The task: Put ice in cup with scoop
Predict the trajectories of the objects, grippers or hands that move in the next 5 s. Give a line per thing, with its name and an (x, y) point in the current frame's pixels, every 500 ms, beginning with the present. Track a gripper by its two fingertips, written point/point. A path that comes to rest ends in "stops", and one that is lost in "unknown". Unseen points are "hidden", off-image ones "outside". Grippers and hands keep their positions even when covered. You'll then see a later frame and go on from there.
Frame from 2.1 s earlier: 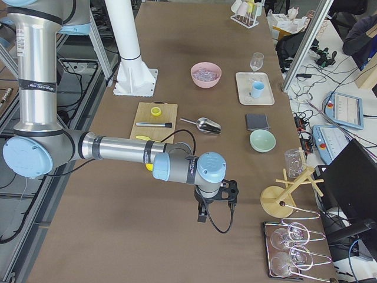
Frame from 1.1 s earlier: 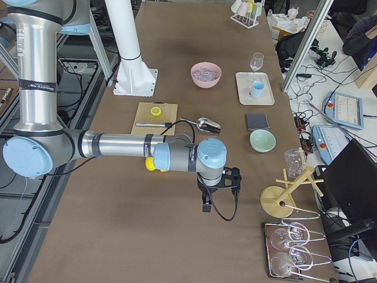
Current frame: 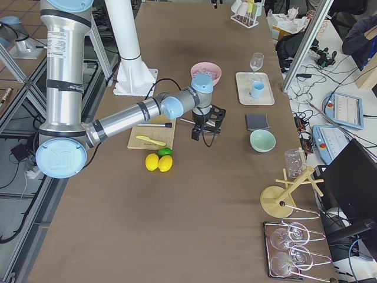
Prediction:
robot's left gripper: (219, 4)/(215, 9) (222, 12)/(215, 15) (227, 18)/(218, 22) (229, 28)/(220, 32) (226, 39)/(216, 41) (222, 47)/(210, 47) (215, 56)/(203, 56) (210, 62)/(198, 62) (210, 64)/(198, 64) stops
robot's right gripper: (204, 128)/(198, 142) (199, 115)/(192, 127) (191, 110)/(184, 121) (190, 115)/(186, 125) (190, 115)/(187, 124) (187, 115)/(184, 124) (184, 114)/(181, 124) (184, 115)/(182, 125) (188, 118)/(186, 126) (187, 115)/(184, 123) (185, 120)/(183, 126)

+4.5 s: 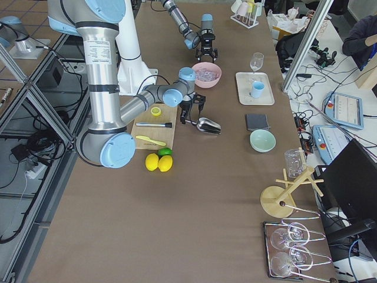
metal scoop: (205, 125) (205, 125) (205, 125) (205, 125) (205, 125) (207, 125) (217, 119) (227, 113) (219, 100) (211, 88) (206, 78)
robot's right gripper: (186, 115)/(184, 123) (185, 121)/(183, 127) (187, 119)/(185, 125) (187, 121)/(185, 126) (187, 122)/(186, 125) (187, 120)/(187, 123) (199, 119)/(199, 122) (208, 120)/(210, 122) (213, 110)/(217, 112) (205, 95)/(209, 96) (195, 88)/(198, 89)

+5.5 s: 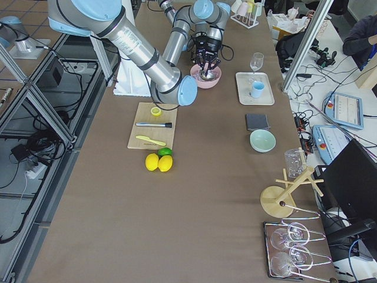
robot's right gripper: (200, 77)/(204, 78) (200, 72)/(204, 73) (194, 71)/(198, 72) (194, 71)/(198, 73) (196, 72)/(199, 73) (197, 73)/(200, 75) stops

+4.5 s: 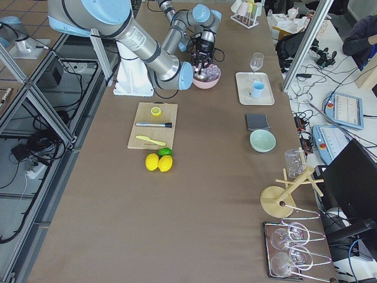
robot's right gripper: (195, 74)/(198, 75) (194, 75)/(198, 76) (196, 77)/(199, 78) (196, 78)/(199, 79) (194, 79)/(198, 80) (195, 81)/(198, 81) stops

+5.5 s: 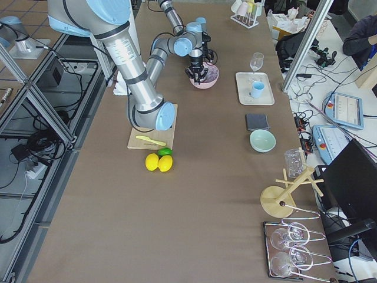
metal scoop: (200, 77) (199, 77) (197, 77) (197, 77) (196, 76) (197, 76) (198, 75) (199, 75) (205, 75) (216, 76) (227, 78)
robot's right gripper: (195, 84)/(199, 84) (195, 82)/(198, 82) (194, 83)/(198, 83) (192, 82)/(195, 82) (192, 80)/(196, 80) (191, 81)/(195, 81) (192, 83)/(196, 83) (193, 82)/(197, 82) (197, 79)/(201, 79) (210, 80)/(214, 80) (222, 84)/(226, 85)

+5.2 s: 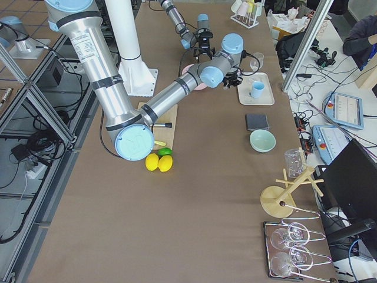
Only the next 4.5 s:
metal scoop: (232, 78) (243, 80) (254, 82) (259, 83) (258, 82) (257, 81) (255, 82) (253, 82) (246, 95) (239, 111)
robot's left gripper: (210, 63)/(198, 63) (211, 57)/(199, 57) (215, 50)/(203, 49) (210, 45)/(199, 44) (206, 39)/(197, 39) (209, 31)/(203, 34) (210, 23)/(207, 27) (212, 18)/(211, 24) (211, 19)/(212, 24) (211, 15)/(213, 21)
robot's right gripper: (227, 86)/(231, 87) (240, 89)/(243, 91) (250, 88)/(254, 90) (250, 86)/(253, 88) (249, 84)/(252, 86) (246, 85)/(249, 87) (244, 82)/(246, 84) (242, 81)/(244, 84) (231, 85)/(234, 87) (224, 110)/(228, 112)

